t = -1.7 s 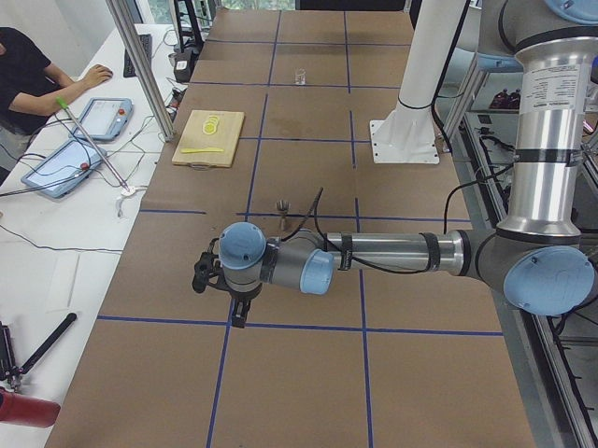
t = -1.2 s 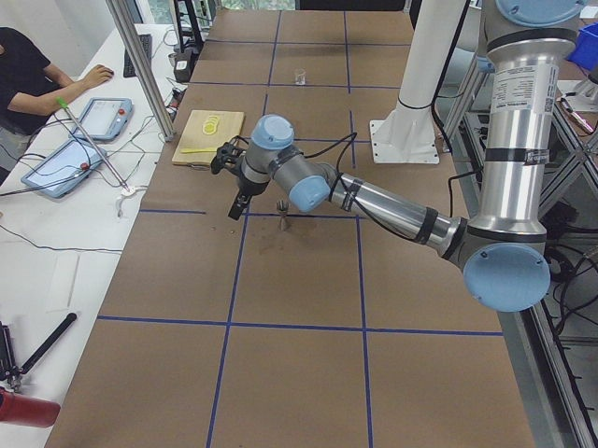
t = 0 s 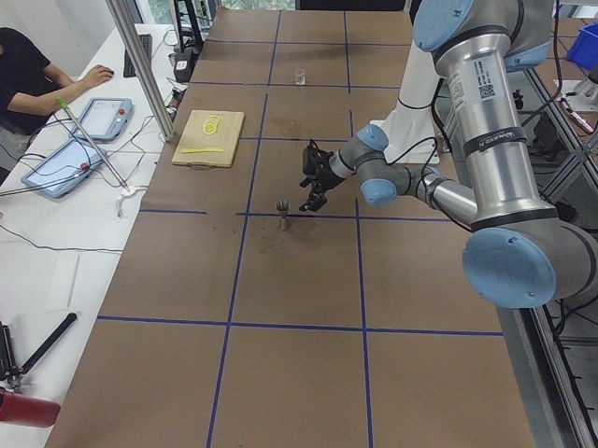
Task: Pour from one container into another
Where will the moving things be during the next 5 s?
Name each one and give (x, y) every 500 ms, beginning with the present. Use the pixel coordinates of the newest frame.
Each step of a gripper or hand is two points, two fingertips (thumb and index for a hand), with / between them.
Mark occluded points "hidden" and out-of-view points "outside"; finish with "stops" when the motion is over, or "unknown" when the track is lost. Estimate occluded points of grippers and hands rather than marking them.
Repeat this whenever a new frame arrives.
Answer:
steel jigger: (283, 215) (283, 215) (283, 215) (283, 215) (283, 215) (283, 214) (283, 213) (282, 209) (281, 192) (281, 175) (281, 159)
robot's left gripper: (299, 209)/(300, 187) (303, 219)/(301, 200) (290, 220)/(289, 203) (285, 219)/(283, 203) (282, 223)/(281, 208) (281, 224)/(280, 211) (280, 223)/(279, 215) (278, 216)/(278, 212) (279, 200)/(278, 196) (276, 182)/(277, 177) (276, 165)/(278, 161)
robot's right gripper: (288, 2)/outside (288, 4)/outside (286, 5)/outside (286, 6)/(287, 0) (287, 6)/(287, 1) (287, 6)/(287, 1) (287, 7)/(288, 1) (287, 7)/(288, 1) (286, 16)/(287, 10) (293, 35)/(294, 29) (301, 42)/(301, 35)

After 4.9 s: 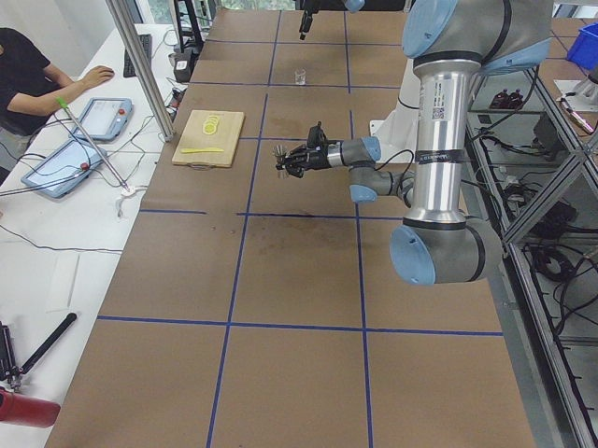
steel jigger: (280, 161) (284, 148) (288, 135) (289, 132) (290, 134) (290, 135) (290, 135) (292, 128) (292, 123) (292, 120) (292, 117)
person's hand: (107, 79)/(114, 74) (107, 79)/(114, 73) (107, 79)/(114, 73) (108, 79)/(115, 72) (108, 79)/(115, 72) (108, 79)/(115, 72) (102, 80)/(108, 75) (76, 81)/(81, 85) outside outside outside
robot's left gripper: (276, 169)/(277, 165) (280, 151)/(281, 147) (285, 136)/(287, 133) (286, 138)/(288, 134) (286, 140)/(288, 137) (286, 142)/(288, 138) (286, 141)/(288, 138) (286, 138)/(288, 134) (289, 123)/(292, 120) stops
robot's right gripper: (300, 41)/(299, 35) (304, 52)/(304, 44) (305, 65)/(307, 56) (301, 78)/(302, 68) (298, 84)/(300, 73) (297, 85)/(299, 75) (297, 84)/(297, 77) (295, 77)/(295, 72) (293, 77)/(292, 71) (291, 80)/(287, 73) (295, 85)/(289, 78)

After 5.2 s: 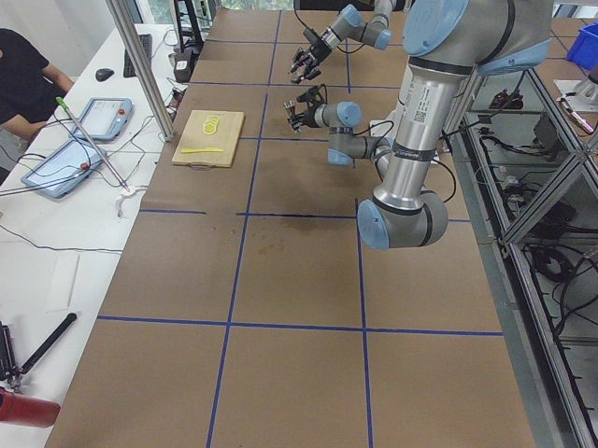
steel jigger: (292, 116) (293, 113) (294, 110) (295, 107) stops
robot's left gripper: (289, 121)/(292, 119) (290, 114)/(294, 111) (290, 111)/(293, 108) (291, 111)/(295, 109) stops
robot's right gripper: (294, 83)/(288, 76) (294, 85)/(288, 77) (296, 86)/(289, 78) (291, 81)/(284, 72) (287, 81)/(279, 71) (285, 83)/(277, 73) (284, 82)/(276, 72) (286, 83)/(279, 73) (285, 79)/(278, 69) stops

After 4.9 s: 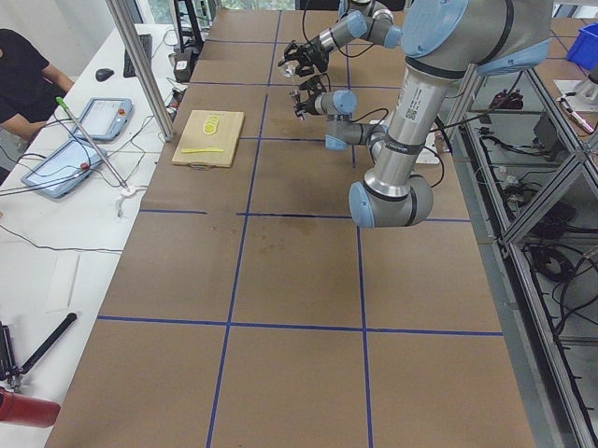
steel jigger: (298, 105) (298, 105) (298, 105) (298, 105) (298, 106) (298, 106) (294, 110) (289, 114) (283, 124) (274, 152) (271, 173)
small clear glass: (288, 70) (289, 69) (289, 68) (290, 65) (290, 63) (290, 61) (290, 55) (290, 49) (289, 43) stops
robot's left gripper: (295, 109)/(299, 107) (295, 109)/(299, 107) (295, 110)/(299, 107) (295, 110)/(299, 107) (295, 110)/(299, 108) (295, 110)/(298, 107) (293, 109)/(297, 107) (286, 111)/(290, 109) (280, 125)/(284, 123) (271, 154)/(274, 151) (263, 176)/(266, 173)
robot's right gripper: (284, 75)/(277, 66) (284, 74)/(277, 65) (285, 73)/(278, 64) (286, 72)/(279, 62) (286, 69)/(279, 58) (285, 68)/(279, 56) (284, 65)/(279, 54) (285, 56)/(283, 48) (286, 51)/(284, 43) (284, 47)/(284, 40) (283, 52)/(284, 46)

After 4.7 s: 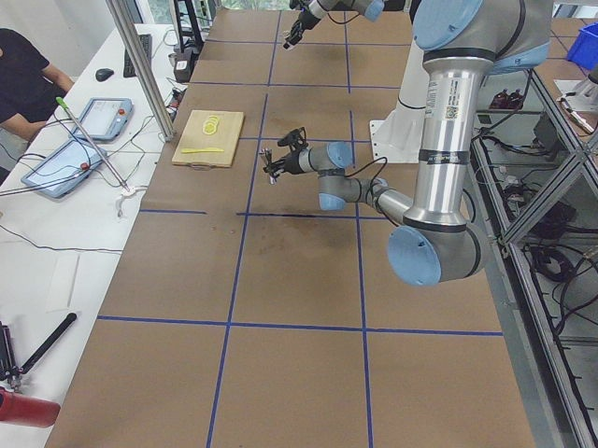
steel jigger: (269, 166) (272, 179) (276, 193) (279, 205) (287, 206) (290, 206) (291, 207) stops
small clear glass: (287, 40) (288, 46) (289, 52) (290, 57) (292, 59) (293, 61) (295, 63) (297, 65) stops
robot's left gripper: (265, 168)/(269, 166) (263, 183)/(265, 179) (259, 206)/(260, 201) (274, 210)/(275, 206) (284, 212)/(285, 208) (286, 211)/(286, 206) (286, 211)/(287, 206) (287, 211)/(287, 207) (287, 212)/(287, 208) (287, 213)/(288, 206) (288, 216)/(290, 201)
robot's right gripper: (284, 48)/(285, 42) (281, 57)/(283, 52) (281, 61)/(282, 56) (286, 63)/(287, 58) (288, 65)/(289, 60) (289, 66)/(290, 62) (291, 68)/(292, 63) (293, 70)/(294, 65) stops

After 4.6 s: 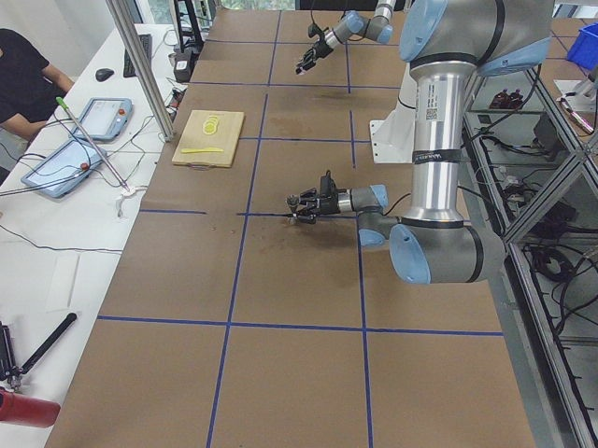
small clear glass: (299, 67) (299, 68) (299, 68) (299, 69) (300, 70) (301, 72) (304, 74) (308, 77) stops
robot's left gripper: (287, 214)/(288, 205) (289, 216)/(291, 199) (291, 217)/(294, 198) (297, 220)/(301, 200) (305, 216)/(310, 196) (312, 214)/(319, 194) (318, 207)/(326, 187) (318, 207)/(326, 186) (319, 203)/(328, 182) (322, 200)/(331, 179) (325, 199)/(334, 178)
robot's right gripper: (295, 73)/(296, 68) (295, 73)/(296, 68) (295, 74)/(295, 69) (294, 75)/(295, 69) (294, 76)/(295, 70) (296, 78)/(297, 72) (301, 82)/(302, 76) (303, 83)/(304, 77) (303, 83)/(304, 77) (305, 85)/(306, 74) (306, 84)/(307, 72)

